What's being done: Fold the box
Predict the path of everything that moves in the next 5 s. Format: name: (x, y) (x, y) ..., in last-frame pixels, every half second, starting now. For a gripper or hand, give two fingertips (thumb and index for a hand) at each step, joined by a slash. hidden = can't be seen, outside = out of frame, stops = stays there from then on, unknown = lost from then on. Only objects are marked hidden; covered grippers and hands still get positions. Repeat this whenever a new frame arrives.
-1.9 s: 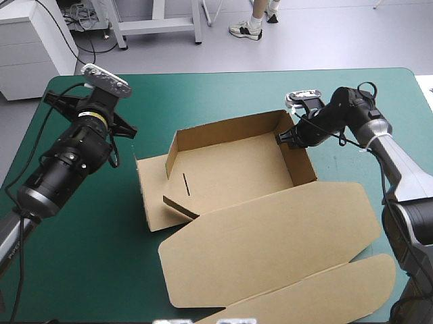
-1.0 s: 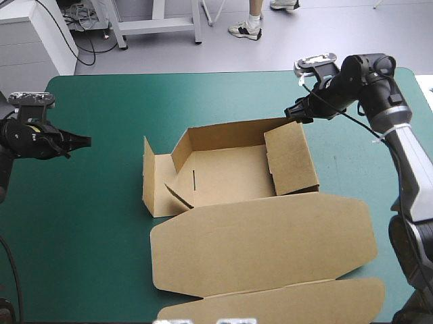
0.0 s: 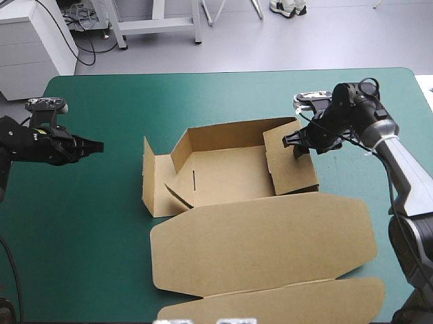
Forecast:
brown cardboard box: (257, 222) (256, 221) (260, 222) (264, 218) (267, 197) (259, 181) (243, 179) (218, 196) (203, 208) (198, 213) (198, 214)
left gripper: (73, 148)/(78, 149) (74, 148)/(79, 150) (74, 148)/(79, 150) (77, 150)/(83, 151) (99, 146)/(101, 149) (119, 137)/(121, 139) (132, 134)/(134, 137) (133, 138)/(135, 141) (133, 142)/(135, 145) (132, 146)/(133, 150) (131, 146)/(133, 150)
right gripper: (296, 157)/(317, 152) (294, 169)/(311, 164) (299, 169)/(307, 167) (302, 160)/(309, 158) (314, 136)/(321, 134) (315, 120)/(321, 118) (300, 117)/(306, 115) (265, 136)/(271, 134) (241, 149)/(247, 147) (232, 156)/(239, 154) (232, 157)/(239, 155)
hand on the right: outside outside outside outside outside outside outside outside outside (275, 20)/(279, 25) (177, 52)/(182, 57)

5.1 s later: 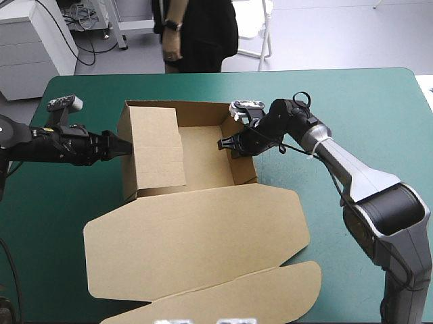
brown cardboard box: (198, 214) (197, 216) (197, 218) (198, 220) (197, 217) (197, 214) (198, 213) (221, 215) (234, 223) (236, 226) (236, 227)
left gripper: (131, 146)/(133, 150) (128, 159)/(136, 161) (124, 171)/(138, 171) (120, 183)/(139, 183) (120, 182)/(129, 182) (124, 177)/(131, 177) (131, 167)/(138, 167) (151, 169)/(158, 169) (167, 179)/(173, 179) (170, 181)/(176, 182) (171, 182)/(177, 183)
right gripper: (232, 157)/(239, 155) (231, 158)/(238, 156) (230, 159)/(237, 157) (230, 160)/(237, 158) (234, 158)/(241, 156) (241, 158)/(248, 156) (250, 157)/(257, 156) (269, 158)/(276, 157) (282, 170)/(289, 169) (284, 174)/(291, 173) (284, 177)/(291, 175)

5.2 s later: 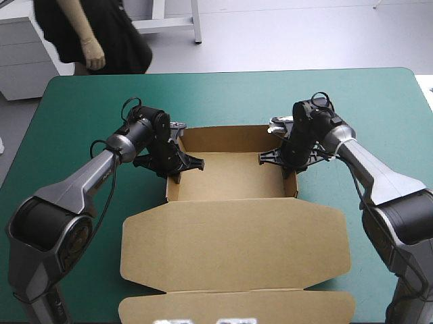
brown cardboard box: (236, 227) (241, 224) (243, 222) (243, 221) (243, 221) (256, 220) (308, 211) (380, 201) (387, 203) (394, 205) (395, 206)
left gripper: (172, 182)/(178, 183) (166, 180)/(190, 184) (167, 147)/(193, 151) (139, 127)/(165, 133) (100, 126)/(125, 133) (84, 189)/(106, 197) (62, 239)/(86, 247) (51, 279)/(74, 288) (54, 282)/(76, 291) (57, 284)/(79, 294) (81, 283)/(101, 298)
right gripper: (284, 178)/(291, 176) (282, 167)/(302, 166) (285, 147)/(308, 145) (284, 147)/(305, 143) (281, 155)/(297, 151) (290, 155)/(297, 153) (334, 143)/(340, 141) outside outside outside outside
hand on the left: (104, 62)/(99, 68) (245, 6)/(240, 11) outside outside outside outside outside outside outside outside outside

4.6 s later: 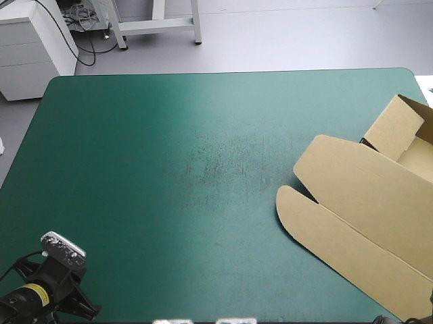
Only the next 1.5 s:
left gripper: (58, 284)/(79, 295) (86, 282)/(106, 299) (85, 285)/(101, 302) (85, 286)/(101, 303)
right gripper: outside outside (399, 232)/(429, 236) (382, 284)/(416, 287)

